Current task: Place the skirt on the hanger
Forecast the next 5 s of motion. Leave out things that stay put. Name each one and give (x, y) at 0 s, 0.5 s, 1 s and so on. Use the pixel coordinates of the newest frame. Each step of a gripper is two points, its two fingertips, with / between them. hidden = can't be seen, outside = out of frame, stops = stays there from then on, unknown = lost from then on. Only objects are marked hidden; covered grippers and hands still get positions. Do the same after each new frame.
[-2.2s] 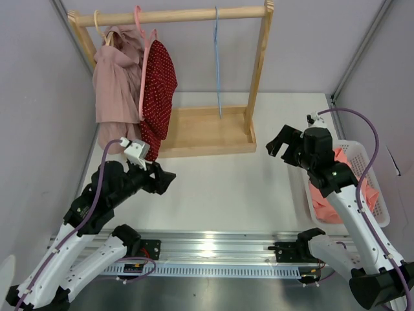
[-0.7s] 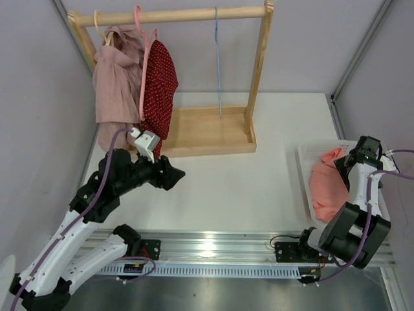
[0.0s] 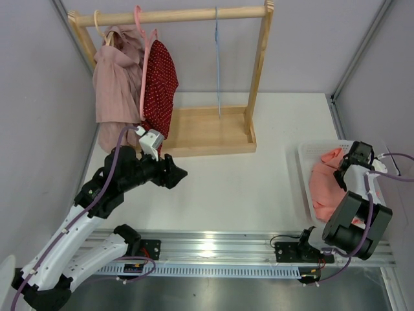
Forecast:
salmon pink skirt: (338, 187) (338, 187) (338, 187) (338, 187) (338, 187) (337, 186) (336, 184) (338, 151) (313, 126) (256, 173) (237, 197)
robot's left gripper: (173, 165)/(187, 172) (174, 165)/(187, 173) (176, 167)/(189, 175) (178, 168)/(191, 176) (178, 168)/(191, 176) (178, 168)/(190, 177) (178, 168)/(190, 177) (178, 168)/(190, 176) (175, 166)/(188, 174) (172, 163)/(186, 170) (177, 177)/(191, 181)
robot's right gripper: (342, 184)/(342, 184) (350, 166)/(362, 186) (355, 182)/(366, 203) (360, 190)/(363, 197) (360, 185)/(369, 204) (355, 190)/(364, 209) (351, 179)/(351, 179) (363, 119)/(363, 119) (354, 58)/(354, 58) (243, 121)/(243, 121) (209, 170)/(209, 170)

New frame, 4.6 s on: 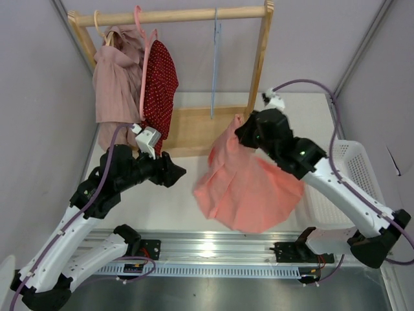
salmon pink skirt: (246, 185) (235, 199) (235, 200) (233, 202) (232, 203) (232, 203) (235, 202) (239, 201) stops
robot's left gripper: (172, 163)/(186, 170) (179, 183)/(192, 185) (180, 189)/(193, 189) (179, 193)/(191, 193) (173, 196)/(185, 195) (175, 197)/(186, 195) (185, 201)/(196, 200) (188, 203)/(201, 204) (191, 210)/(203, 212) (190, 200)/(200, 201) (189, 194)/(199, 193)
robot's right gripper: (238, 130)/(238, 130) (209, 178)/(209, 178) (199, 198)/(218, 197) (214, 177)/(232, 177) (194, 176)/(210, 173) (215, 178)/(215, 178) (228, 188)/(228, 188) (236, 205)/(238, 205) (241, 223)/(248, 223) (248, 227)/(260, 229) (252, 211)/(265, 215)

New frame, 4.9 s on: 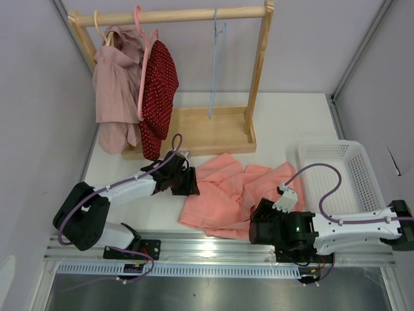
salmon pink skirt: (240, 198) (240, 198) (241, 198) (240, 196) (238, 195) (238, 195) (239, 195) (242, 195) (244, 194) (234, 187) (224, 179)
robot's left gripper: (189, 194)/(199, 193) (190, 193)/(200, 192) (196, 199)/(207, 201) (202, 196)/(213, 200) (204, 199)/(215, 203) (216, 202)/(230, 209) (217, 201)/(230, 205) (217, 202)/(229, 206) (207, 207)/(218, 210) (196, 188)/(196, 188) (183, 145)/(183, 145)
robot's right gripper: (252, 215)/(265, 219) (254, 212)/(258, 213) (249, 199)/(249, 199) (233, 156)/(233, 156) (237, 197)/(237, 197) (233, 191)/(233, 191) (241, 187)/(241, 187) (260, 179)/(260, 179) (263, 176)/(263, 176) (259, 169)/(259, 169) (244, 133)/(244, 133)

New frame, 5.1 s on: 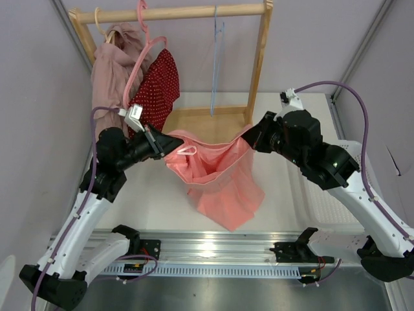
salmon pink skirt: (221, 175) (213, 186) (213, 187) (213, 187) (214, 185) (214, 184) stops
red polka-dot garment: (154, 97) (164, 84) (156, 98) (161, 90) (159, 95) (159, 94) (159, 97) (161, 93) stops
pink plastic hanger: (142, 58) (151, 56) (144, 60) stops
robot's left gripper: (183, 141)/(183, 141) (193, 183)/(193, 183) (196, 199)/(196, 199) (194, 201)/(194, 201) (195, 188)/(195, 188) (193, 179)/(194, 178) (185, 181)/(192, 180) (183, 188)/(188, 187) stops
robot's right gripper: (244, 133)/(244, 133) (254, 187)/(254, 187) (250, 203)/(251, 203) (247, 216)/(254, 217) (248, 215)/(248, 215) (243, 204)/(243, 204) (241, 207)/(244, 207) (238, 203)/(251, 204) (237, 204)/(241, 203) (227, 199)/(232, 198) (234, 188)/(238, 188)

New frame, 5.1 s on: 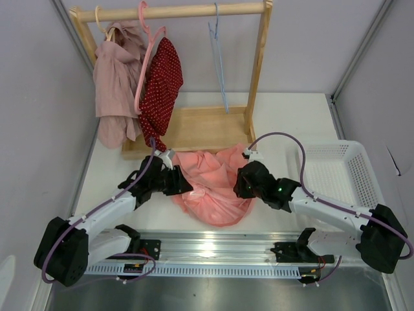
light blue wire hanger: (219, 61) (219, 60) (217, 60) (219, 60) (219, 60) (219, 60) (216, 60) (214, 60) (213, 56) (210, 55) (209, 63)
robot's left gripper: (186, 189)/(192, 188) (189, 182)/(198, 182) (192, 164)/(201, 167) (199, 88)/(215, 89) (204, 63)/(225, 60) (206, 59)/(226, 57) (211, 60)/(219, 60) (213, 59)/(213, 59) (210, 50)/(210, 50) (205, 55)/(205, 55) (204, 64)/(204, 64)

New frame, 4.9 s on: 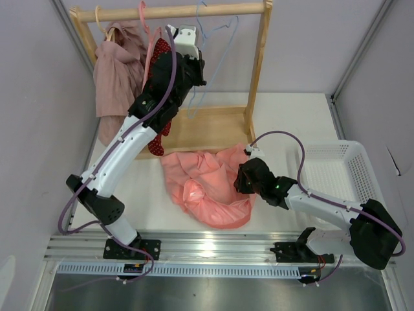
light blue wire hanger: (210, 61) (209, 69) (205, 92) (195, 147) (189, 179) (188, 187) (187, 195) (191, 200) (195, 198) stops
robot's left gripper: (204, 61)/(204, 61) (200, 77)/(200, 77) (198, 85)/(198, 85) (178, 155)/(178, 155) (176, 181)/(176, 181) (174, 186)/(174, 186) (172, 191)/(172, 191) (180, 200)/(180, 200) (183, 195)/(183, 195) (186, 193)/(186, 193) (187, 196)/(187, 196)
robot's right gripper: (235, 183)/(239, 183) (235, 183)/(239, 183) (235, 183)/(239, 183) (237, 182)/(241, 182) (244, 173)/(253, 174) (244, 200)/(246, 200) (247, 202)/(249, 202) (247, 199)/(249, 198) (246, 204)/(251, 204) (246, 205)/(252, 205) (248, 203)/(254, 204)

